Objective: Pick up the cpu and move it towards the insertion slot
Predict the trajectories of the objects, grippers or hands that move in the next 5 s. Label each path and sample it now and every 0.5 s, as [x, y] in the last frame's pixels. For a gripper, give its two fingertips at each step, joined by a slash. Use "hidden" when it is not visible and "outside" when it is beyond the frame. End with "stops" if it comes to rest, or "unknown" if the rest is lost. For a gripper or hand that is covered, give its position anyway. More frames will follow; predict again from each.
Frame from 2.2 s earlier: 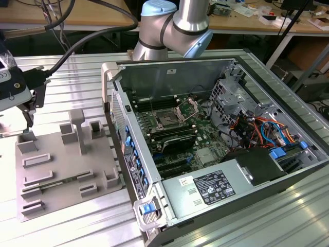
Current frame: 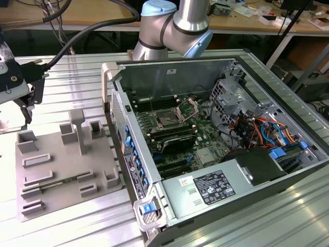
square silver CPU chip: [10, 121] [9, 120] [9, 120] [9, 119] [9, 119] [8, 117] [7, 116] [6, 115] stops
gripper: [28, 118]/outside [28, 118]/outside [28, 117]/outside [27, 116]/outside [27, 116]/outside [27, 115]/outside [26, 115]/outside [25, 112]/outside stops

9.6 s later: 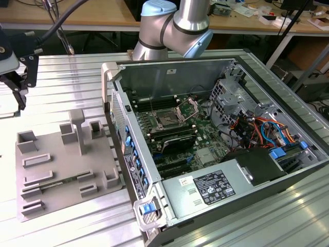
square silver CPU chip: [3, 108] [2, 107] [2, 106] [2, 105] [1, 105] [1, 103] [0, 102] stops
gripper: [22, 105]/outside [22, 104]/outside [21, 103]/outside [21, 102]/outside [21, 102]/outside [20, 101]/outside [20, 100]/outside stops

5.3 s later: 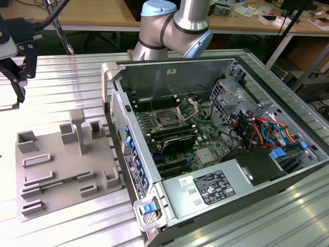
square silver CPU chip: [2, 100] [6, 100] [11, 99] [16, 99] [19, 99] [22, 98] [25, 98] [27, 97] [30, 97] [33, 97] [36, 97]
gripper: [21, 97]/outside [24, 97]/outside [30, 96]/outside [34, 96]/[1, 100] [38, 96]/[5, 100] [41, 95]/[8, 100] [44, 95]/[11, 99] [46, 95]/[14, 99] [48, 95]/[16, 99] [51, 95]/[19, 98] [53, 94]/[22, 98]

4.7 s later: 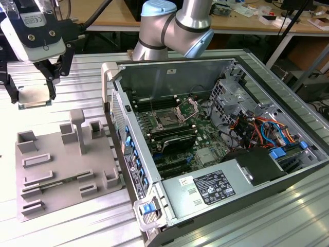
square silver CPU chip: [34, 97] [37, 96] [40, 96] [43, 96] [46, 95] [49, 95] [51, 95] [54, 95] [56, 94] [58, 94] [61, 94]
gripper: [52, 94]/[20, 98] [54, 94]/[23, 98] [57, 94]/[26, 98] [60, 94]/[29, 98] [63, 94]/[32, 97] [65, 93]/[35, 97] [67, 93]/[37, 97] [70, 93]/[40, 97] [72, 93]/[42, 97] [74, 93]/[45, 96] [76, 92]/[47, 96]

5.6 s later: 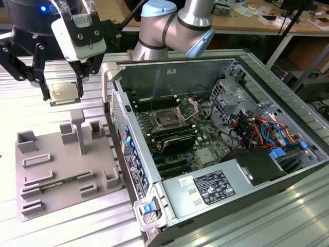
square silver CPU chip: [64, 94] [66, 93] [69, 93] [71, 93] [74, 92] [76, 92] [78, 92] [81, 91] [83, 91] [86, 91] [89, 91]
gripper: [79, 92]/[50, 96] [82, 92]/[53, 96] [84, 92]/[56, 95] [86, 92]/[58, 95] [88, 91]/[60, 95] [90, 91]/[62, 95] [93, 91]/[65, 94] [95, 91]/[68, 94] [97, 90]/[70, 94] [100, 90]/[73, 94] [103, 90]/[76, 93]

